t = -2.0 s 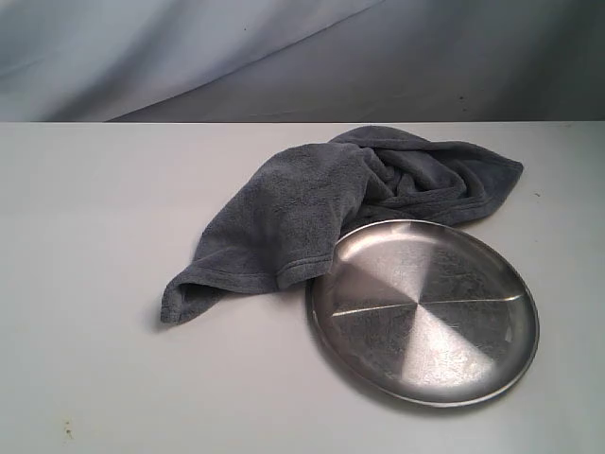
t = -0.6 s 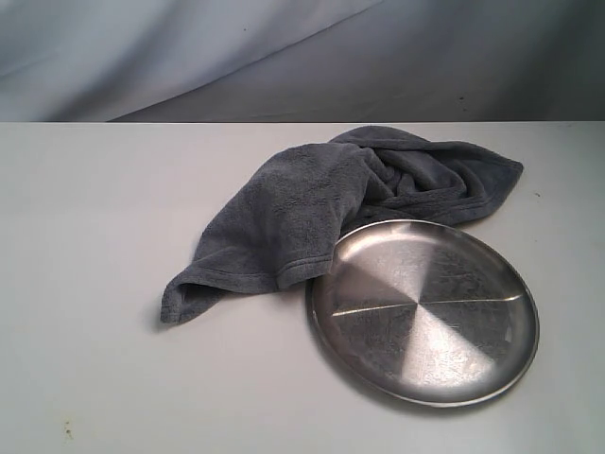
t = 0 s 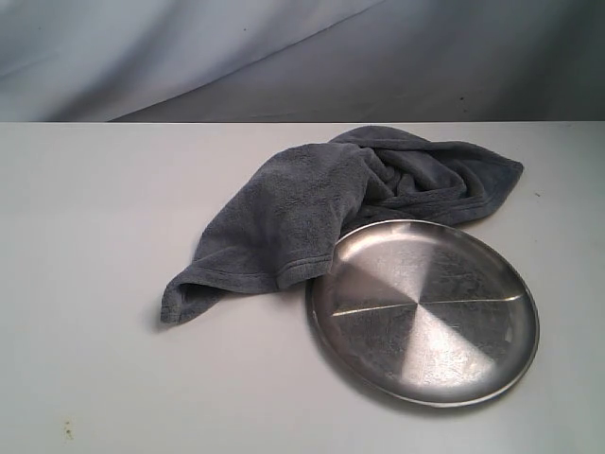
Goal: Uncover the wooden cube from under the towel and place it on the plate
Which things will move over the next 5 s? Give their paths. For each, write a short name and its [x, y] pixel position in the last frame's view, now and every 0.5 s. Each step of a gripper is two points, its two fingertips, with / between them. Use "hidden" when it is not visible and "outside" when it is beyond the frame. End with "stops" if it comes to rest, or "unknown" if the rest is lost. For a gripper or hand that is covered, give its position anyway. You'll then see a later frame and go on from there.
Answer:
robot's right gripper: outside outside outside outside outside [515, 97]/[515, 97] [406, 103]/[406, 103] [386, 128]/[386, 128] [374, 128]/[374, 128] [344, 118]/[344, 118] [280, 170]/[280, 170]

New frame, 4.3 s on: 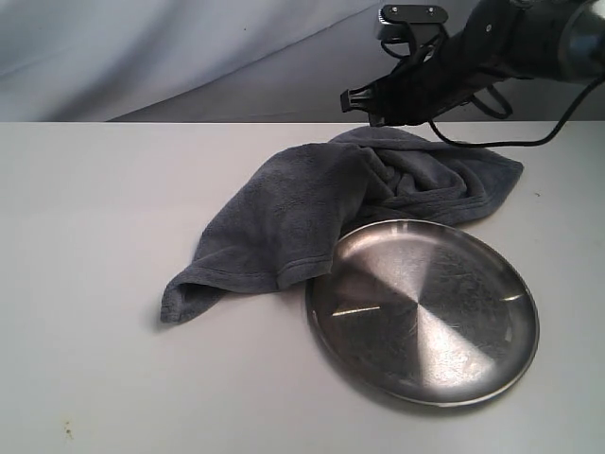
robot's right gripper: [372, 121]/[372, 121] [294, 137]/[294, 137] [276, 193]/[276, 193] [342, 216]/[342, 216] [424, 166]/[424, 166] [399, 99]/[399, 99] [287, 123]/[287, 123] [248, 182]/[248, 182] [258, 214]/[258, 214] [346, 221]/[346, 221] [419, 160]/[419, 160]

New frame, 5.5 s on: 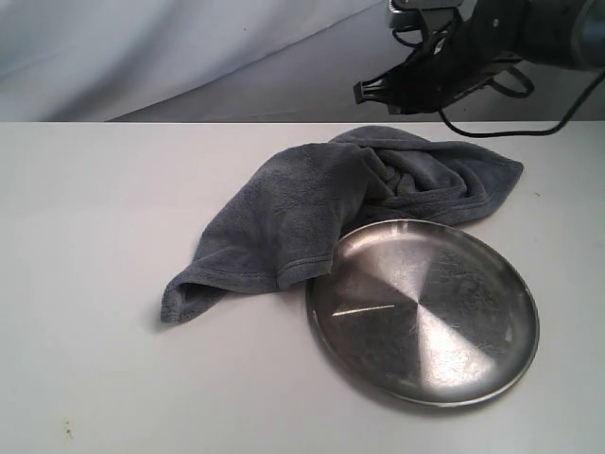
gray towel: [333, 208] [333, 208] [333, 208] [333, 208] [335, 196] [338, 184] [342, 172] [356, 164] [359, 166] [359, 171] [360, 175]
robot's right gripper: [391, 109]/[391, 109] [312, 146]/[312, 146] [316, 163]/[317, 163] [310, 172]/[352, 153] [331, 172]/[338, 168] [317, 97]/[319, 96] [320, 52]/[321, 51] [355, 58]/[356, 58] [357, 96]/[369, 92] [308, 131]/[352, 112] [311, 184]/[355, 159]

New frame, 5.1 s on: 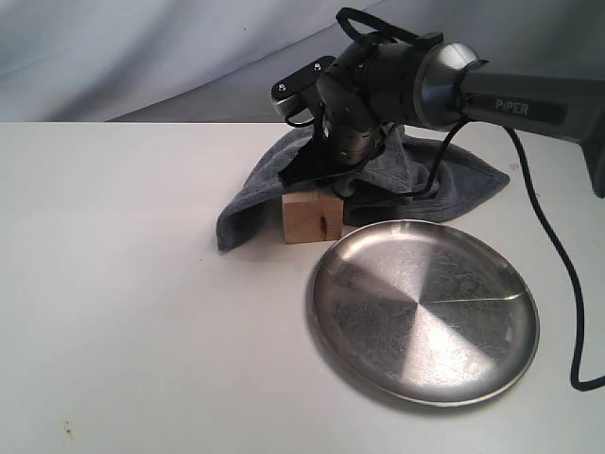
gray towel: [361, 175] [375, 169] [377, 167] [377, 169] [382, 168] stops
robot's right gripper: [319, 180]/[352, 161] [344, 132]/[348, 130] [353, 131]/[357, 129] [331, 142]/[346, 135] [351, 140]/[387, 123] [328, 130]/[369, 114] [282, 179]/[338, 150] [287, 187]/[344, 161] [280, 187]/[336, 162] [284, 191]/[338, 167] [281, 192]/[335, 169]

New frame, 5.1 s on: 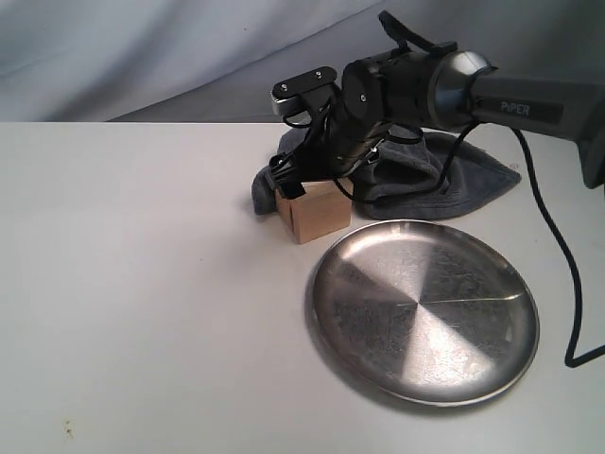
wooden cube: [313, 201] [312, 201] [311, 201] [323, 198] [335, 194] [360, 212] [395, 276] [406, 302] [408, 297] [410, 291] [414, 292]
robot's right gripper: [281, 192]/[335, 169] [282, 206]/[334, 183] [284, 207]/[333, 185] [287, 203]/[338, 180] [300, 192]/[356, 168] [323, 206]/[382, 180] [363, 269]/[425, 238] [367, 298]/[429, 270] [370, 305]/[432, 279] [377, 292]/[439, 271] [383, 294]/[446, 274]

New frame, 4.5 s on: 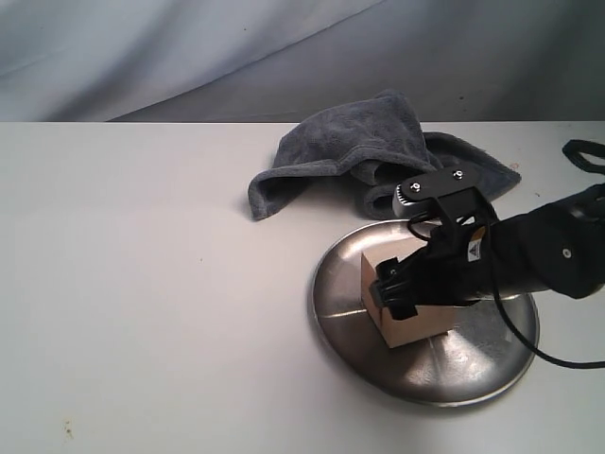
robot's right gripper: [377, 292]/[439, 271] [383, 294]/[446, 274] [380, 298]/[453, 275] [379, 255]/[457, 233] [396, 156]/[429, 146] [414, 90]/[414, 90] [528, 5]/[528, 5] outside outside stops

